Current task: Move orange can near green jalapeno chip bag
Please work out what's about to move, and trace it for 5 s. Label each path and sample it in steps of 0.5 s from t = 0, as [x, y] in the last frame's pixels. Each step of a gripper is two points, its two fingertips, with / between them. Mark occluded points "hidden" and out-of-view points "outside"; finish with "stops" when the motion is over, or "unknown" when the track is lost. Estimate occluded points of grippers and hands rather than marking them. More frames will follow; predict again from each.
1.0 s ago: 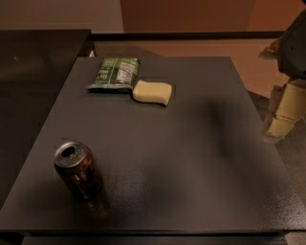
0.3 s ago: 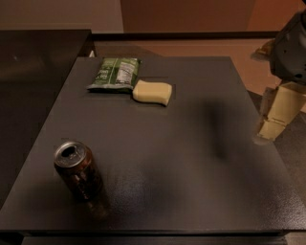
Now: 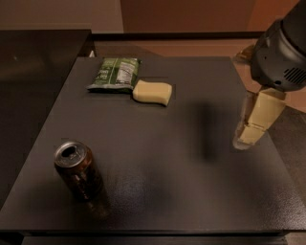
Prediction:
orange soda can: [78, 170] [78, 170] [78, 170] [78, 170] [78, 170] [78, 170] [78, 170] [80, 166] [84, 155] [91, 129] [94, 111]
robot gripper: [239, 145]/[234, 60] [200, 157]/[196, 69] [162, 172]/[159, 81] [130, 189]/[125, 94] [101, 211]/[94, 108] [87, 217]/[79, 116] [77, 205]/[72, 130] [74, 185]/[71, 137] [77, 169]/[76, 127] [84, 139]/[85, 101] [86, 118]/[89, 85]

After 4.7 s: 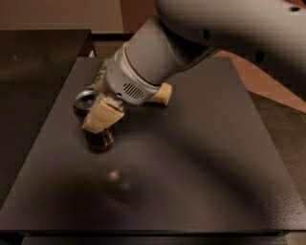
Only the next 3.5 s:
orange soda can: [94, 120] [95, 107] [96, 94] [95, 93] [97, 90] [100, 89] [104, 87] [108, 85]
robot gripper: [86, 128]/[88, 92] [86, 113]/[89, 82] [86, 98]/[91, 72] [85, 96]/[91, 72] [87, 93]/[93, 71] [90, 91]/[95, 71] [94, 89]/[99, 69] [99, 88]/[103, 68]

